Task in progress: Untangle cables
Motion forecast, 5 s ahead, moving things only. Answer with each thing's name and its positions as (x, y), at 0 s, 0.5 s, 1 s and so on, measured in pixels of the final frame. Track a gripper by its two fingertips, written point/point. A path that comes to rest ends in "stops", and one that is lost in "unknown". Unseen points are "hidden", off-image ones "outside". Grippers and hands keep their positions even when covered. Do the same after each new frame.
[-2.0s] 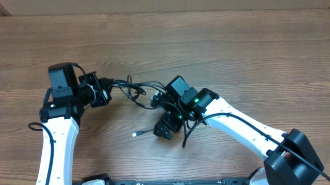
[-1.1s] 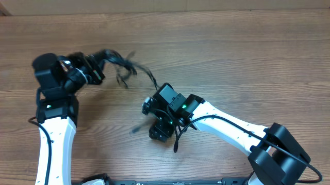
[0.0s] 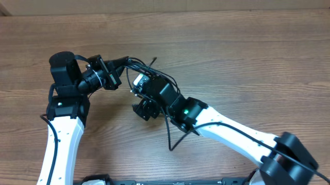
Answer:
black cable with silver plugs: (148, 80) (140, 71) (129, 70) (142, 77) (160, 83) (165, 84) (170, 87) (180, 100) (176, 99) (170, 96) (164, 94)
thin black cable: (148, 76) (141, 68) (131, 65) (146, 70) (165, 78) (167, 81) (168, 89) (173, 105) (173, 102) (170, 99) (164, 97)
black USB cable: (142, 75) (129, 64) (119, 58) (140, 66) (163, 77) (164, 81) (166, 86) (172, 94) (170, 91) (165, 88) (158, 87)
robot's left gripper: (128, 59)/(128, 58) (115, 43)/(115, 43) (99, 38)/(99, 38) (127, 52)/(127, 52) (162, 71)/(162, 71) (163, 74)/(163, 74) (163, 78)/(163, 78) (160, 71)/(160, 71) (161, 67)/(161, 67) (161, 66)/(161, 66) (150, 70)/(150, 70)
robot's right gripper: (135, 104)/(151, 83) (147, 120)/(157, 105) (147, 140)/(160, 119) (168, 110)/(189, 93) (175, 114)/(194, 96) (170, 96)/(185, 85) (185, 86)/(185, 86) (193, 109)/(193, 109) (175, 125)/(194, 108) (167, 108)/(182, 98) (173, 94)/(173, 94)

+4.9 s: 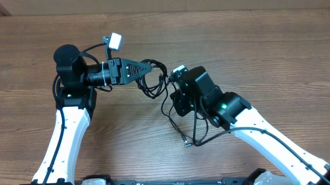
black cable with silver plugs: (163, 94) (165, 95) (165, 92) (166, 92) (177, 102) (183, 109) (185, 113) (188, 117) (187, 117) (186, 115) (190, 112)
thin black cable: (164, 97) (165, 98) (165, 96) (167, 94) (179, 105) (187, 113) (190, 117) (194, 122) (194, 122) (191, 119) (193, 116)
black USB cable: (158, 86) (159, 87) (158, 85) (159, 85) (169, 95) (175, 101) (178, 106) (180, 110) (180, 110) (177, 107) (182, 103)
robot's left gripper: (151, 69)/(151, 69) (149, 63)/(149, 63) (148, 58)/(148, 58) (149, 62)/(149, 61) (160, 72)/(160, 71) (159, 84)/(165, 76) (141, 110)/(156, 95) (151, 117)/(168, 104) (159, 121)/(173, 113) (154, 117)/(154, 117) (166, 89)/(166, 89)
robot's right gripper: (173, 96)/(173, 96) (167, 104)/(189, 92) (164, 104)/(183, 95) (174, 95)/(175, 95) (192, 109)/(192, 109) (192, 110)/(192, 110) (193, 107)/(193, 107) (191, 106)/(191, 106) (190, 105)/(190, 105) (192, 108)/(192, 108) (198, 126)/(198, 126)

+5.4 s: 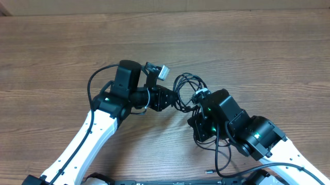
black cable with silver plugs: (196, 109) (181, 112) (166, 115) (160, 116) (161, 114) (164, 110) (166, 107) (166, 104) (155, 104) (137, 108) (147, 112)
thin black cable: (197, 112) (187, 120) (177, 128) (173, 131) (171, 128) (168, 123) (165, 118) (172, 110) (181, 105) (181, 114) (184, 118)
black USB cable: (192, 100) (175, 104) (157, 107) (151, 108) (153, 110) (156, 113) (159, 116) (147, 118) (121, 118) (116, 119) (130, 122)
robot's left gripper: (179, 97)/(179, 97) (150, 96)/(154, 96) (138, 106)/(158, 96) (162, 127)/(182, 113) (181, 101)/(182, 100) (180, 78)/(181, 78) (176, 97)/(177, 97) (181, 106)/(182, 107) (126, 81)/(126, 81) (127, 83)/(127, 83) (161, 107)/(181, 103)
robot's right gripper: (190, 122)/(190, 122) (190, 125)/(211, 118) (187, 120)/(212, 114) (189, 122)/(214, 116) (195, 127)/(220, 121) (192, 122)/(217, 117) (186, 108)/(210, 103) (192, 100)/(194, 99) (257, 99)/(257, 99) (237, 97)/(256, 106) (220, 104)/(240, 110)

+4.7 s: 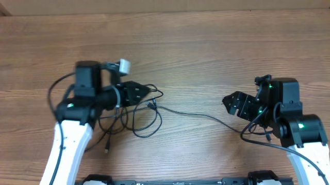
black cable with silver plugs: (138, 109) (152, 114) (160, 101) (167, 92) (165, 97) (173, 96) (211, 84) (251, 67) (292, 77) (306, 80) (302, 59)
thin black cable: (183, 117) (185, 118) (185, 114) (180, 115) (180, 115) (183, 114) (190, 119) stops
black USB cable: (122, 119) (135, 123) (140, 117) (139, 114) (139, 115) (141, 113) (146, 112) stops
robot's left gripper: (146, 90)/(149, 90) (174, 113)/(183, 112) (187, 83)/(187, 83) (185, 63)/(186, 63) (181, 68)/(181, 67) (168, 83)/(179, 71) (143, 97)/(164, 77) stops
robot's right gripper: (224, 101)/(243, 107) (220, 107)/(239, 113) (213, 107)/(233, 113) (195, 123)/(208, 114) (171, 107)/(188, 93) (193, 90)/(193, 90) (261, 70)/(261, 70) (320, 17)/(320, 17) outside outside outside

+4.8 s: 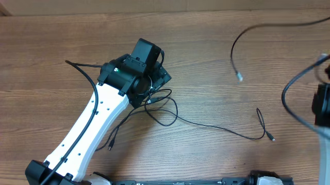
black cable with silver plugs: (289, 39) (322, 90) hidden hidden hidden hidden hidden hidden hidden hidden hidden
robot's right gripper: outside outside outside outside outside (312, 51)/outside (230, 80)/(248, 99) (209, 116)/(222, 137) (200, 119)/(202, 123) (206, 111)/(207, 112) (193, 105)/(205, 121)

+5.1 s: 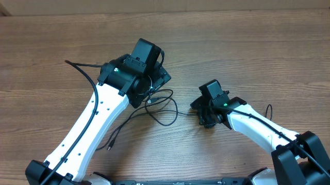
thin black cable: (192, 115) (192, 113) (193, 114) (218, 92) (256, 49) (263, 49) hidden (304, 42) (305, 51) stops
robot's right gripper: (193, 106)/(202, 118) (204, 106)/(207, 111) (204, 110)/(204, 110) (228, 64)/(228, 64) (261, 37)/(261, 37) outside outside (294, 37)/(317, 46) (296, 13)/(321, 30) (208, 72)/(229, 83) (211, 101)/(234, 113)

